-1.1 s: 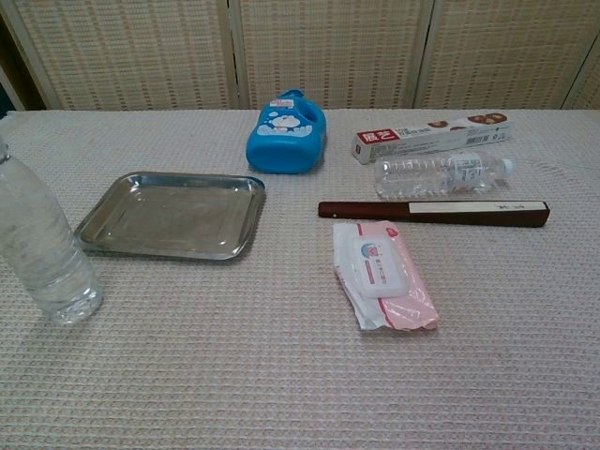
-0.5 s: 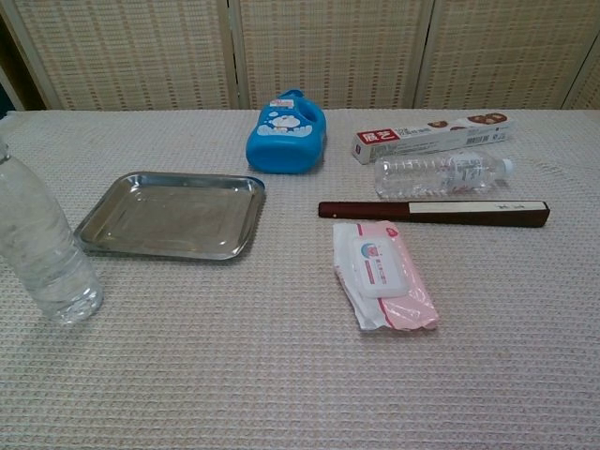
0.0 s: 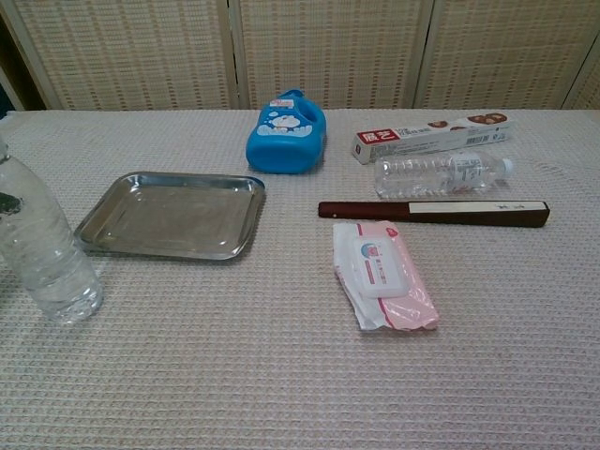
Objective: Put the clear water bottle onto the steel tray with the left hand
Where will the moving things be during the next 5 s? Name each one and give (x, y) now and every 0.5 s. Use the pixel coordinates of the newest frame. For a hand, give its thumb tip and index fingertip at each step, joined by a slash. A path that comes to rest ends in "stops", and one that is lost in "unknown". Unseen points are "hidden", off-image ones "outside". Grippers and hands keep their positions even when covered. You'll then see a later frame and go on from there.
clear water bottle with white cap: (39, 235) (47, 226) (39, 235) (42, 231) (43, 208) (23, 163) (20, 125) (27, 109) (15, 102) (34, 113) (62, 118)
left robot hand: (0, 274)/(22, 203) (33, 243)/(76, 176) (7, 256)/(58, 188) (29, 236)/(64, 168) (43, 207)/(71, 170) (26, 171)/(48, 129) (23, 135)/(40, 90) (37, 113)/(50, 76) (28, 107)/(36, 68) (48, 116)/(58, 81) (63, 104)/(78, 80)

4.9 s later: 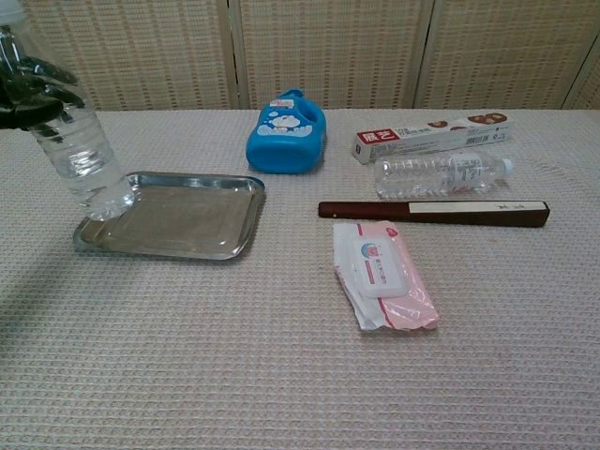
clear water bottle with white cap: (62, 120) (60, 111) (72, 77) (71, 122) (92, 143) (105, 155) (103, 160) (105, 163) (99, 165) (101, 166) (106, 163)
left robot hand: (63, 106)/(78, 82) (65, 97)/(78, 73) (73, 54)/(85, 29) (76, 109)/(87, 86) (98, 133)/(102, 110) (111, 144)/(113, 122) (112, 152)/(102, 109) (112, 163)/(101, 110) (102, 171)/(95, 115) (100, 182)/(96, 122) (82, 192)/(83, 129)

